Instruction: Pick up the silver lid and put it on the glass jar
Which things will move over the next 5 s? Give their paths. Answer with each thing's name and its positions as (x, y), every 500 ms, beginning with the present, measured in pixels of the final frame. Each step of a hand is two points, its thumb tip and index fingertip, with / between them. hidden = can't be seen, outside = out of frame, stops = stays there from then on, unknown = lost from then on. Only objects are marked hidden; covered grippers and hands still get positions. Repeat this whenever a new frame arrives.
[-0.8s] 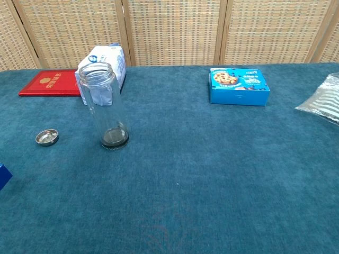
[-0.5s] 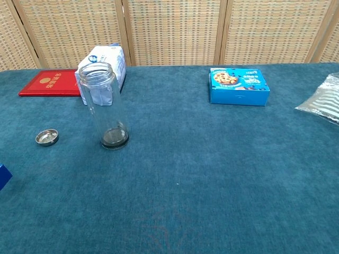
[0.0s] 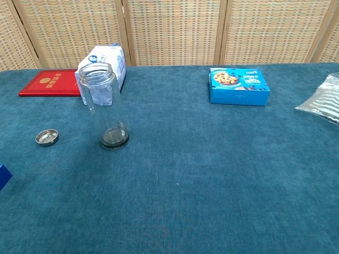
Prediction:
silver lid: (47, 138) (47, 138) (47, 138) (47, 138) (47, 138) (43, 129) (34, 70) (58, 52) (87, 64) (95, 73) (96, 78)
left robot hand: outside (18, 119)/(21, 112) (33, 125)/(35, 122) (39, 134)/(41, 131) (41, 135)/(43, 132) (40, 124)/(40, 121) (31, 59)/(31, 57) (55, 40)/(56, 37) (84, 53)/(85, 51) (91, 59)/(100, 36) (91, 62)/(109, 18)

